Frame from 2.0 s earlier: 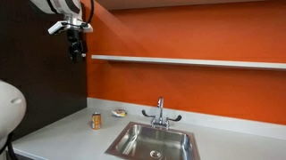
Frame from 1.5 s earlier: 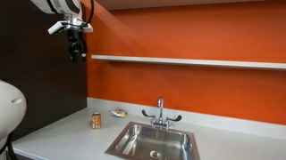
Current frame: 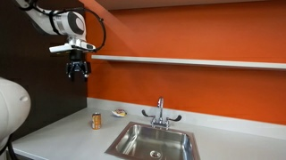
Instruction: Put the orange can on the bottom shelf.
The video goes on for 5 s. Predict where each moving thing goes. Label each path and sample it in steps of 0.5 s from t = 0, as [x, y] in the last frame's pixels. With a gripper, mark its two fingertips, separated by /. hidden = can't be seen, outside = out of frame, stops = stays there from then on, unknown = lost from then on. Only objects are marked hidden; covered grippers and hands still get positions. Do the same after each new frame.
gripper: [86, 82]/[73, 82] [84, 90]/[71, 89] [86, 99]/[73, 98] [90, 106]/[78, 105] [94, 114]/[82, 112] [94, 118]/[83, 117] [92, 121]/[80, 120] [92, 123]/[81, 122] [94, 122]/[84, 119] [97, 121]/[87, 119] [98, 121]/[89, 118]

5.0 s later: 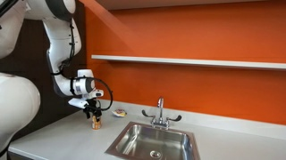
orange can: [97, 121] [97, 121] [97, 121] [97, 121] [96, 121] [96, 120] [95, 119] [94, 115] [92, 107] [89, 99] [90, 88]
gripper: [98, 121]/[89, 118] [100, 120]/[91, 118] [101, 119]/[92, 117] [101, 119]/[92, 117] [101, 120]/[94, 118] [101, 119]/[95, 118] [100, 119]/[95, 118] [98, 113]/[92, 112] [96, 106]/[90, 105] [94, 97]/[87, 96] [96, 86]/[89, 86]

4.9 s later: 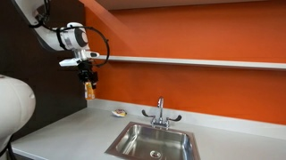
orange can: [89, 90] [92, 80] [89, 66] [90, 52] [92, 44] [96, 42] [101, 42] [105, 42] [108, 44] [110, 45] [111, 46]
gripper: [95, 89]/[88, 89] [98, 77]/[91, 78] [95, 64]/[88, 64] [94, 49]/[88, 50] [97, 41]/[91, 42] [101, 38]/[95, 39] [105, 38]/[99, 39] [109, 40]/[104, 41] [112, 42]/[106, 42] [113, 43]/[108, 44] [115, 45]/[110, 46]

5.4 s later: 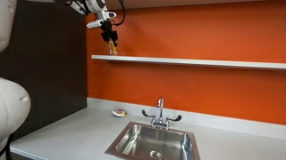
gripper: [117, 46]/[111, 47] [118, 46]/[112, 47] [118, 47]/[113, 47] [119, 47]/[114, 47] [120, 47]/[114, 48] [121, 50]/[114, 51] [121, 48]/[114, 49] [120, 46]/[112, 46] [117, 43]/[110, 44] [112, 41]/[105, 43] [105, 42]/[98, 44]

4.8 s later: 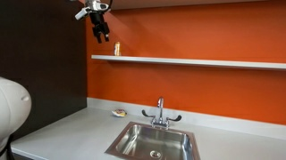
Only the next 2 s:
gripper: [108, 41]/[101, 43] [101, 44]/[93, 47] [93, 51]/[84, 54] [86, 62]/[76, 65] [84, 67]/[75, 70]

